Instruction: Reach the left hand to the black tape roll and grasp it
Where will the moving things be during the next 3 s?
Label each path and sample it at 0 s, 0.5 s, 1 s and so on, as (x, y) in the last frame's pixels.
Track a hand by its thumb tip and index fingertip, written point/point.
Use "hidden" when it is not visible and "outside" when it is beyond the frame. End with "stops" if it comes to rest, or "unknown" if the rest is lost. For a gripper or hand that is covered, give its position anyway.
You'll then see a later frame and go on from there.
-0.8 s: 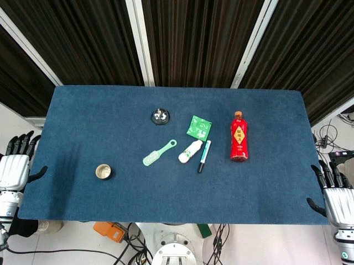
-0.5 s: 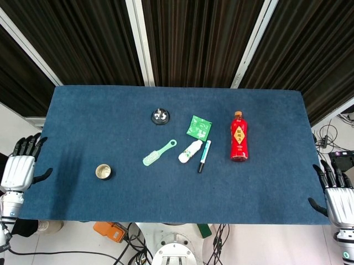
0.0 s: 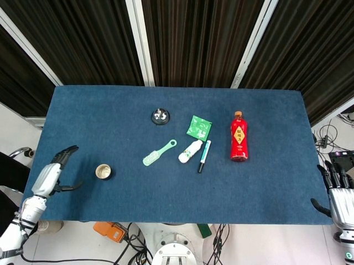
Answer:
left robot hand: (82, 182)/(78, 147) (104, 184)/(100, 151) (105, 180)/(100, 150) (107, 179)/(105, 157) (107, 178)/(106, 160) (107, 175)/(108, 160) (109, 173)/(112, 159)

